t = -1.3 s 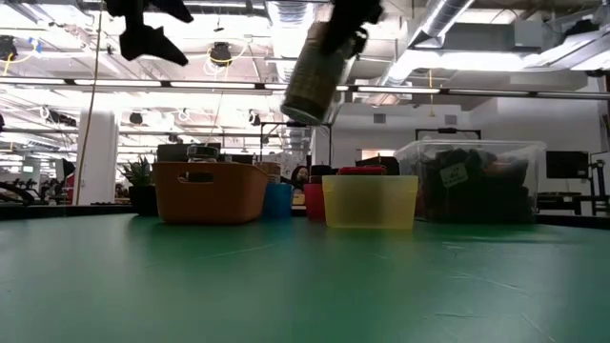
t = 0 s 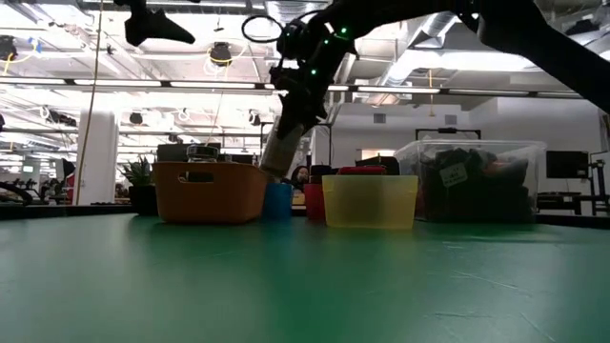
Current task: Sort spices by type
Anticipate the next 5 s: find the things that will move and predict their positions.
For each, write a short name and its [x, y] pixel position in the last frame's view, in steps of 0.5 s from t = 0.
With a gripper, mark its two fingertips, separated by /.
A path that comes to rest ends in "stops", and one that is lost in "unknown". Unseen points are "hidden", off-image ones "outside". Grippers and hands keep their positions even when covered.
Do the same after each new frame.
clear spice jar: [283, 146] [286, 149] [284, 170] [276, 187] stops
robot's left gripper: [196, 39]/[202, 4] [196, 39]/[202, 2] [200, 33]/outside [198, 36]/outside [196, 22]/outside [181, 42]/[187, 8] [177, 46]/[186, 13] [174, 39]/[183, 13] [166, 59]/[176, 29] [173, 77]/[186, 49] [183, 94]/[193, 67]
robot's right gripper: [281, 137]/[292, 141] [281, 139]/[294, 142] [280, 161]/[293, 162] [279, 165]/[295, 166] [276, 92]/[292, 107] [269, 50]/[286, 70] [308, 64]/[327, 85] [379, 100]/[400, 127] [428, 101]/[446, 131] [437, 98]/[444, 135] [449, 94]/[451, 134]

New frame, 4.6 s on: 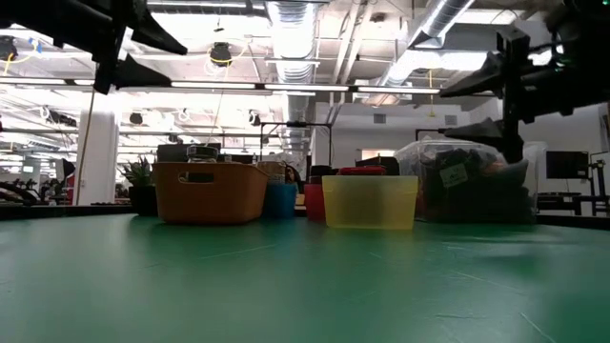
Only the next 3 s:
robot's left gripper: [175, 80]/[188, 53] [179, 99]/[188, 74] [161, 124]/[165, 100] [155, 119]/[154, 106] stops
robot's right gripper: [438, 97]/[443, 136] [453, 92]/[454, 133] [475, 85]/[474, 126] [482, 107]/[487, 139] [486, 120]/[491, 149] stops

